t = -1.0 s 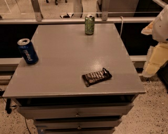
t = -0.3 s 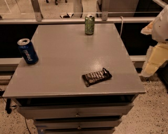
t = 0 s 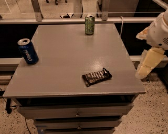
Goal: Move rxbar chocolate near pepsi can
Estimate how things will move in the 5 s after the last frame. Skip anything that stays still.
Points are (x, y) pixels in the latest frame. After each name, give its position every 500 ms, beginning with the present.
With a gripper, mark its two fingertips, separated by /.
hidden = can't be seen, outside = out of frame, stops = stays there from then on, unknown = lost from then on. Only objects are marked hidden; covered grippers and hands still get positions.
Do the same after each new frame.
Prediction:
black rxbar chocolate bar: (97, 77) (97, 77) (97, 77) (97, 77) (97, 76) (96, 73) (96, 68) (95, 63) (95, 62) (86, 57) (72, 49)
robot gripper with yellow fingers: (138, 76)/(137, 37) (125, 82)/(124, 47) (115, 89)/(115, 56) (107, 88)/(109, 60) (103, 82)/(105, 65) (102, 75)/(103, 66) (101, 69)/(103, 61) (100, 64)/(102, 56) (100, 62)/(102, 54) (91, 57)/(93, 50) (77, 49)/(78, 43)

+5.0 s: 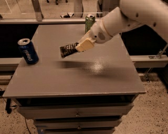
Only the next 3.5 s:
black rxbar chocolate bar: (72, 49) (62, 52) (55, 54) (50, 56) (45, 57) (46, 60) (46, 62) (45, 62)
robot gripper with yellow fingers: (77, 49)/(78, 43) (66, 47)/(66, 43) (59, 47)/(59, 44) (54, 49)/(54, 45) (48, 50)/(49, 47) (46, 55)/(51, 44) (43, 60)/(54, 42) (53, 62)/(65, 42)

